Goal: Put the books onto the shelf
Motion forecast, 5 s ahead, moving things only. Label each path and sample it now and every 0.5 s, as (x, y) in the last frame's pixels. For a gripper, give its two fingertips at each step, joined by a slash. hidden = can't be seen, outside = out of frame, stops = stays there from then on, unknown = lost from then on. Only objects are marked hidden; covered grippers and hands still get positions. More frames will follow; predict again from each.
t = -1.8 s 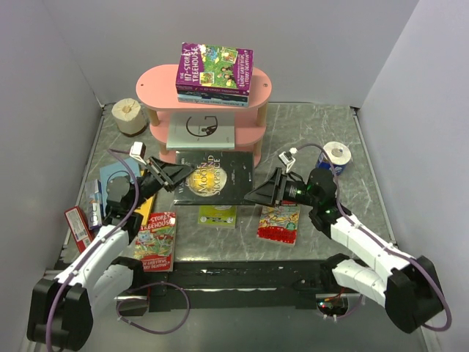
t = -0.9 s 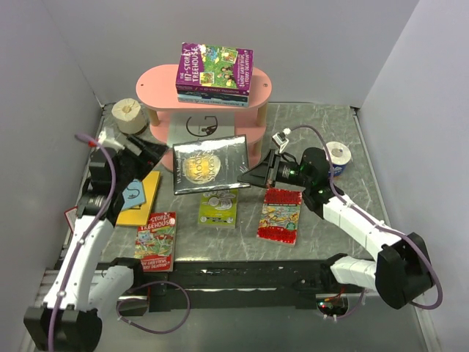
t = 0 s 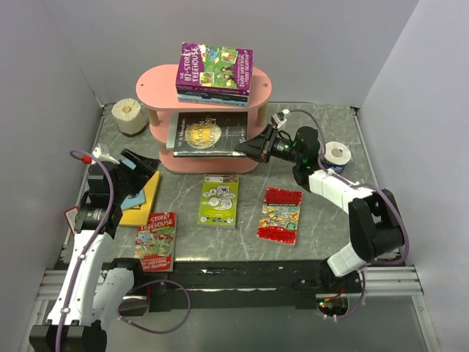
robot's left gripper: (145, 176)/(158, 160) (149, 172)/(161, 158) (152, 174)/(163, 160) (154, 174)/(165, 161) (152, 155)/(163, 141) (158, 141)/(166, 129) (170, 135)/(176, 127) (177, 134)/(181, 129) (172, 133)/(175, 129) (170, 133)/(173, 130) (166, 137)/(171, 132)
robot's right gripper: (236, 147)/(236, 149) (232, 137)/(232, 139) (234, 136)/(236, 144) (241, 140)/(248, 148) (256, 144)/(262, 146) (251, 139)/(259, 142) (244, 137)/(250, 139) (242, 135)/(245, 136) (238, 134)/(240, 135) stops

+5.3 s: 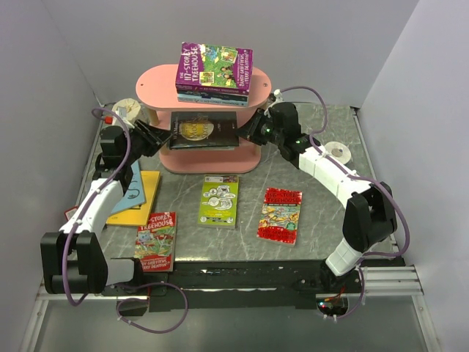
robot's right gripper: (235, 133)/(237, 134) (234, 131)/(236, 131) (233, 130)/(235, 131) (229, 134)/(231, 135) (225, 138)/(231, 140) (223, 145)/(229, 146) (228, 138)/(233, 140) (229, 134)/(233, 137) (229, 133)/(233, 135) (230, 131)/(233, 134) (232, 131)/(236, 134)

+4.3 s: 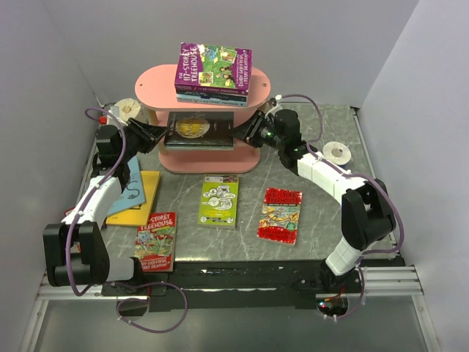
black Moon and Sixpence book: (199, 128) (199, 128) (199, 128) (199, 128) (199, 127) (192, 120) stops
robot's left gripper: (165, 132)/(167, 128) (164, 132)/(167, 128) (153, 133)/(157, 125) (130, 179)/(134, 170) (117, 205)/(122, 190) (121, 204)/(127, 189) (128, 202)/(133, 188) (140, 158)/(146, 146) (143, 125)/(145, 121) (152, 128)/(154, 124) (156, 128)/(157, 124)
robot's right gripper: (230, 132)/(233, 134) (230, 130)/(234, 133) (243, 134)/(249, 138) (218, 207)/(225, 206) (172, 197)/(184, 198) (154, 190)/(165, 193) (182, 226)/(196, 224) (240, 174)/(240, 174) (238, 138)/(238, 138) (234, 121)/(234, 121) (231, 118)/(231, 118)

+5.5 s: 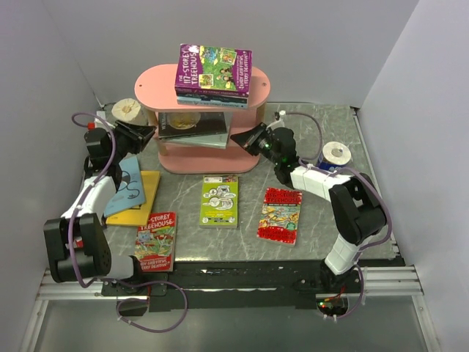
robot's right gripper: (233, 136)/(233, 136) (232, 128)/(232, 128) (225, 126)/(225, 126) (227, 127)/(227, 127) (231, 127)/(231, 127) (228, 131)/(228, 131) (227, 137)/(227, 137) (232, 141)/(232, 141) (239, 126)/(239, 126) (234, 127)/(234, 127) (229, 129)/(229, 129)

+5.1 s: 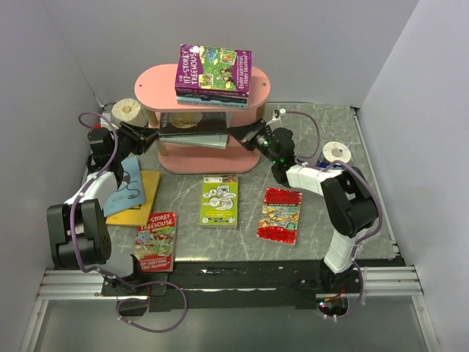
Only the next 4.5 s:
robot's left gripper: (157, 134)/(159, 129) (157, 133)/(158, 129) (157, 133)/(158, 128) (159, 133)/(160, 128) (159, 132)/(160, 128) (160, 133)/(161, 129) (160, 134)/(162, 130) (153, 136)/(155, 130) (140, 143)/(146, 133) (125, 185)/(140, 167)
robot's right gripper: (228, 129)/(228, 129) (227, 132)/(227, 132) (225, 139)/(225, 139) (226, 142)/(226, 142) (226, 142)/(226, 142) (228, 141)/(228, 141) (229, 140)/(229, 140) (235, 142)/(235, 142) (234, 168)/(234, 168) (245, 215)/(260, 211)

